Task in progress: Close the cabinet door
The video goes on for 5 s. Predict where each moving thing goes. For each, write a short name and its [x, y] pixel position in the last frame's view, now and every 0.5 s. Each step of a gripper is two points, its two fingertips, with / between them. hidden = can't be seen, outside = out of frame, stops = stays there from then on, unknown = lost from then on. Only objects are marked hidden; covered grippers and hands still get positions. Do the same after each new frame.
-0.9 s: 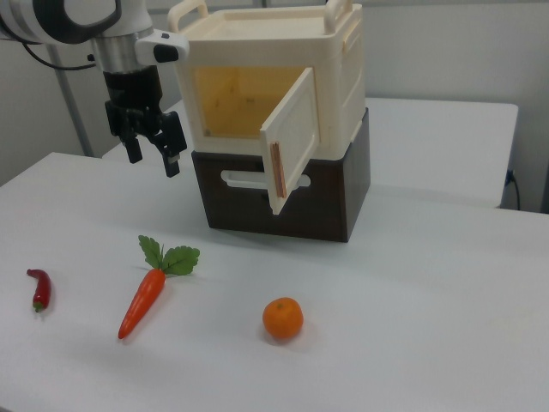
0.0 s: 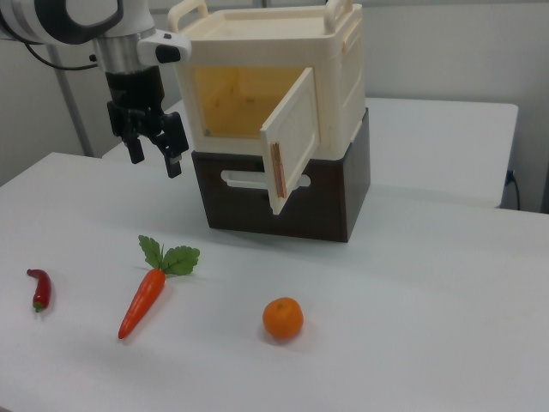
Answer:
cream cabinet door with orange handle: [293, 136] [293, 136] [293, 136] [293, 136] [287, 135] [278, 133] [269, 131] [263, 127] [259, 119] [256, 111] [256, 108]
gripper: [175, 175]/[141, 163] [168, 179]/[152, 173] [168, 188]/[167, 188] [210, 203]/[209, 203] [263, 188]/[263, 188] [312, 185]/[311, 185] [299, 171]/[299, 171] [247, 156]/[243, 157] [212, 131]/[207, 131] [214, 123]/[209, 123] [217, 108]/[212, 107]

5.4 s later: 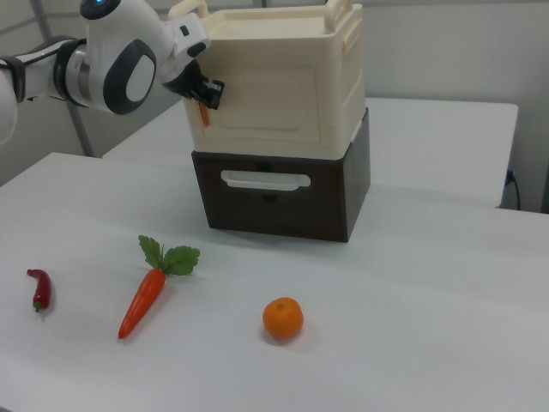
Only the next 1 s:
gripper: [217, 105]/[213, 104] [197, 145]/[192, 144] [161, 167]/[153, 164]

